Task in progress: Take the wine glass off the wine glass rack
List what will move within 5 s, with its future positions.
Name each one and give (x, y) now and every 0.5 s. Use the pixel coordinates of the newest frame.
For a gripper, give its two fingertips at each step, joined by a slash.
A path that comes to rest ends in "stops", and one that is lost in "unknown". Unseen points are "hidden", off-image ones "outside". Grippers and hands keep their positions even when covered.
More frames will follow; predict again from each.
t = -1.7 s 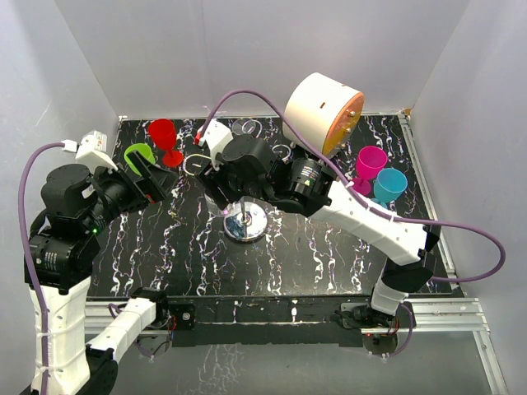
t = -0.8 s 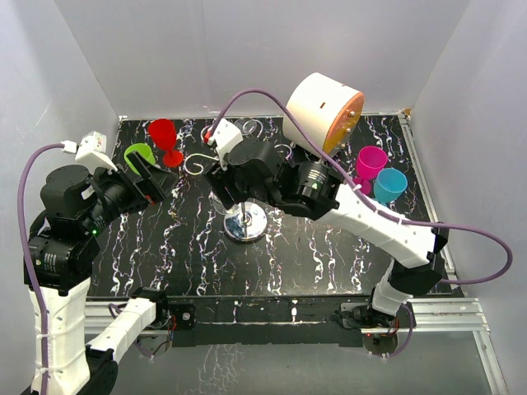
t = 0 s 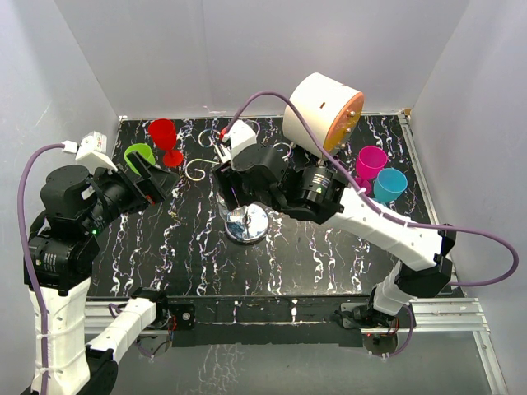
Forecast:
short clear wine glass: (230, 205) (240, 202) (245, 204) (251, 203) (254, 194) (249, 179) (235, 164) (215, 165) (206, 165) (206, 161) (196, 156)
robot's left gripper: (150, 185)/(178, 174) (151, 185)/(179, 174) (153, 185)/(180, 174) (159, 182)/(184, 170) (190, 176)/(203, 163) (203, 176)/(206, 165) (211, 175)/(204, 165) (208, 171)/(198, 167) (199, 168)/(197, 167) (201, 161)/(199, 161) (202, 149)/(201, 149)
robot's right gripper: (222, 189)/(240, 178) (231, 185)/(249, 177) (240, 191)/(258, 182) (246, 196)/(263, 186) (252, 184)/(270, 175) (257, 160)/(276, 154) (245, 138)/(263, 135) (225, 143)/(239, 142) (226, 141)/(237, 140) (233, 135)/(242, 134) (247, 113)/(267, 113)

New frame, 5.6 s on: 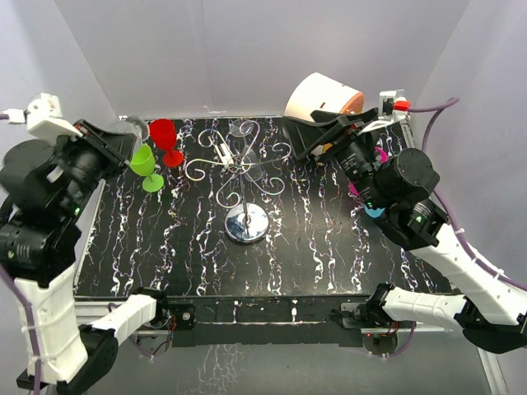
short clear wine glass: (123, 136) (131, 183) (123, 202) (123, 202) (124, 202) (124, 201) (124, 201) (124, 201) hidden hidden hidden
robot's left gripper: (131, 134)/(134, 133) (143, 181)/(146, 180) (129, 200)/(132, 198) (130, 199)/(132, 198) (130, 196)/(132, 194) (125, 198)/(133, 192) (111, 187)/(130, 171) (113, 177)/(139, 158) (149, 201)/(169, 183) (158, 209)/(178, 195) (163, 212)/(184, 199)
robot's right gripper: (284, 115)/(313, 110) (294, 126)/(327, 118) (295, 133)/(330, 124) (296, 134)/(332, 125) (297, 135)/(333, 126) (296, 136)/(332, 126) (285, 137)/(320, 126) (256, 141)/(290, 128) (244, 139)/(278, 124) (233, 129)/(266, 112) (232, 131)/(259, 109)

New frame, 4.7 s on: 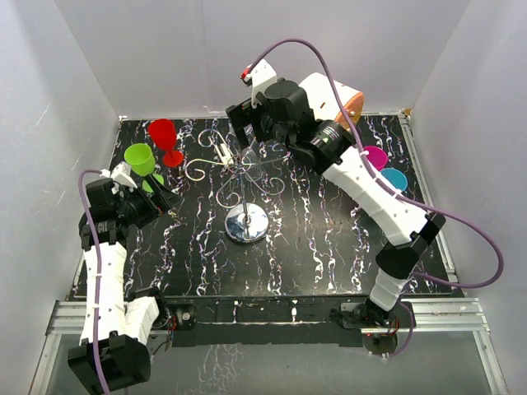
tall clear ribbed flute glass: (249, 156) (249, 156) (249, 156) (249, 156) (249, 156) (249, 156) (249, 155) (249, 153) (251, 149) stops
robot's right gripper: (234, 129)/(265, 111) (233, 133)/(258, 109) (235, 139)/(253, 114) (230, 139)/(249, 113) (230, 138)/(248, 115) (231, 135)/(245, 117) (232, 133)/(244, 118) (232, 132)/(244, 118) (234, 121)/(248, 108) (239, 120)/(254, 107) (241, 121)/(257, 108)

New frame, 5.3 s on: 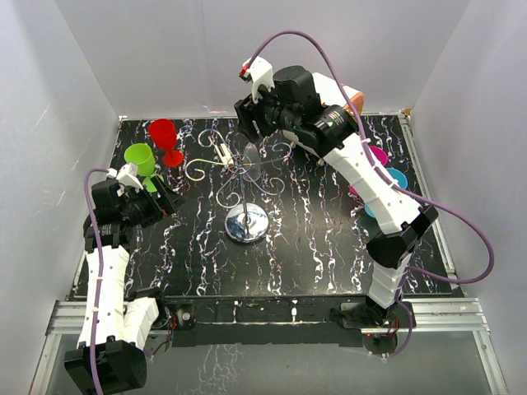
tall clear ribbed flute glass: (250, 152) (239, 151) (228, 147) (216, 133) (213, 116) (208, 118) (200, 115) stops
robot's left gripper: (166, 211)/(187, 199) (166, 211)/(187, 199) (166, 211)/(186, 199) (162, 210)/(183, 195) (146, 166)/(167, 148) (166, 130)/(171, 109) (170, 135)/(173, 113) (178, 138)/(175, 121) (177, 131)/(173, 120) (175, 124)/(172, 119) (174, 124)/(173, 122)
robot's right gripper: (239, 127)/(254, 114) (230, 130)/(245, 118) (222, 119)/(238, 108) (216, 103)/(233, 95) (223, 83)/(240, 79) (228, 82)/(242, 83) (228, 79)/(239, 82) (226, 78)/(235, 81) (232, 80)/(238, 85) stops

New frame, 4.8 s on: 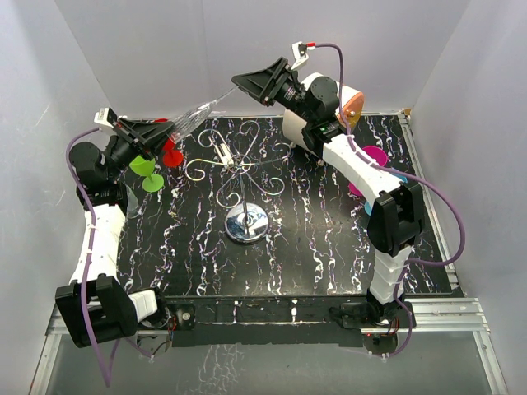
tall clear ribbed flute glass: (198, 114) (200, 116) (193, 111) (170, 105) (142, 165) (140, 199) (147, 197) (145, 194) stops
robot's left gripper: (174, 125)/(173, 122) (173, 123)/(173, 122) (172, 118)/(171, 117) (151, 108)/(151, 107) (133, 165)/(134, 164) (144, 191)/(145, 190) (150, 188)/(151, 187) (150, 183)/(151, 183) (142, 180)/(152, 177) (134, 148)/(158, 139) (169, 111)/(199, 115)
robot's right gripper: (233, 79)/(237, 83) (234, 82)/(239, 88) (247, 72)/(257, 80) (272, 81)/(293, 82) (290, 84)/(316, 80) (289, 89)/(315, 85) (293, 88)/(320, 83) (294, 94)/(321, 89) (293, 95)/(320, 91) (303, 111)/(333, 112) (349, 129)/(387, 127)

